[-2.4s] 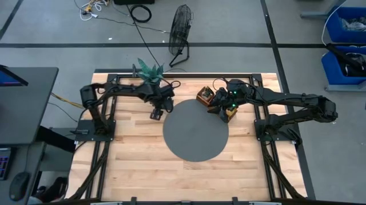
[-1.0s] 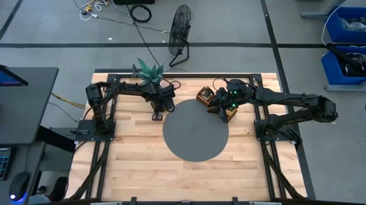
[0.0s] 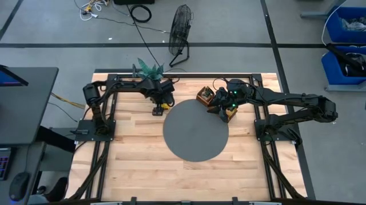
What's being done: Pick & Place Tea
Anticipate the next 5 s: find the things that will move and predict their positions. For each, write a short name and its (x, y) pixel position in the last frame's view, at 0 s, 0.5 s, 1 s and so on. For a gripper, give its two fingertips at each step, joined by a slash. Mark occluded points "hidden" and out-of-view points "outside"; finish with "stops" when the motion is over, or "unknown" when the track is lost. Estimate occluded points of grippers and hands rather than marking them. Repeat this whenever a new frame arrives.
yellow tea bag: (165, 106) (165, 106) (165, 106) (167, 108) (172, 105) (180, 100) (183, 103) (184, 104) (185, 105) (186, 106) (192, 104)
robot's left gripper: (163, 100)/(162, 110) (163, 104)/(162, 113) (161, 109)/(161, 116) (161, 113)/(161, 114) (161, 109)/(161, 109) (176, 105)/(176, 105) (180, 108)/(180, 108) (181, 110)/(181, 110) (182, 112)/(182, 112) stops
robot's right gripper: (207, 112)/(207, 106) (207, 111)/(207, 106) (207, 111)/(207, 106) (207, 111)/(207, 106) (207, 111)/(207, 106) (205, 110)/(203, 102) (196, 111)/(194, 104) (189, 114)/(187, 106) (187, 114)/(186, 107) (186, 111)/(186, 110) (187, 108)/(187, 108)

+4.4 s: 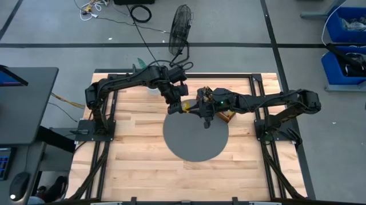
yellow tea bag: (185, 106) (191, 104) (196, 102) (212, 101) (225, 103) (229, 105) (230, 106) (230, 105) (230, 104) (229, 99) (230, 97)
robot's left gripper: (182, 113)/(182, 113) (183, 112)/(183, 113) (175, 101)/(176, 105) (175, 93)/(176, 97) (176, 89)/(178, 93) (179, 88)/(180, 92) (180, 87)/(182, 91) (182, 86)/(183, 90) (193, 85)/(194, 89) (207, 84)/(208, 91) (219, 85)/(219, 94)
robot's right gripper: (186, 111)/(186, 109) (187, 108)/(187, 108) (191, 108)/(191, 108) (213, 102)/(213, 102) (230, 101)/(230, 101) (230, 101)/(230, 101) (231, 105)/(231, 105) (232, 103)/(232, 103) (232, 104)/(232, 104) (233, 99)/(233, 99) (239, 96)/(239, 96)

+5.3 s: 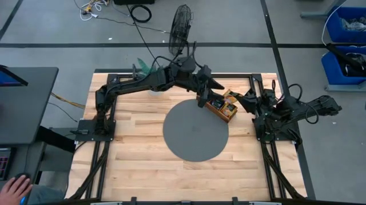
yellow tea bag: (230, 97) (226, 97) (226, 96) (223, 98) (221, 100) (220, 101) (220, 101) (222, 103) (226, 105) (228, 107) (229, 108)
robot's left gripper: (223, 88)/(223, 97) (225, 93)/(225, 100) (225, 96)/(225, 96) (220, 97)/(220, 97) (217, 100)/(217, 100) (217, 103)/(217, 103) (216, 100)/(216, 101) (207, 93)/(207, 95) (204, 91)/(204, 92) stops
robot's right gripper: (236, 97)/(236, 97) (232, 98)/(232, 98) (232, 97)/(232, 97) (232, 100)/(231, 95) (224, 101)/(226, 93) (218, 100)/(219, 94) (218, 98)/(218, 98) (224, 96)/(224, 96) (228, 102)/(228, 102) (227, 106)/(227, 106) (226, 107)/(226, 107)

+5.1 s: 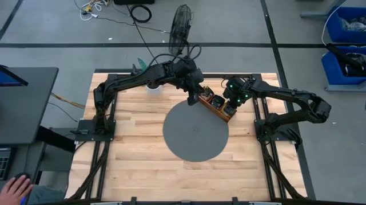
robot's left gripper: (204, 91)/(204, 92) (204, 87)/(204, 88) (216, 102)/(216, 102) (191, 95)/(191, 96) (154, 97)/(154, 97) (137, 99)/(137, 99) (136, 102)/(136, 102) (140, 109)/(140, 109) (143, 114)/(143, 114) stops
robot's right gripper: (226, 108)/(226, 107) (227, 105)/(230, 99) (239, 100)/(241, 98) (237, 101)/(237, 101) (234, 101)/(234, 101) (232, 101)/(232, 101) (231, 102)/(231, 101) (232, 103)/(232, 103) (233, 103)/(233, 103) (232, 103)/(232, 103) (229, 111)/(229, 111)

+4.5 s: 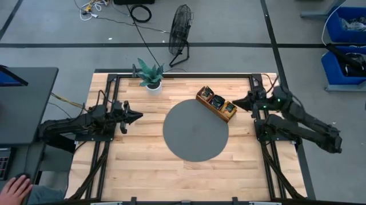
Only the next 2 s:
robot's right gripper: (232, 103)/(232, 103) (229, 111)/(229, 111) (238, 109)/(238, 109) (231, 116)/(231, 116) unknown

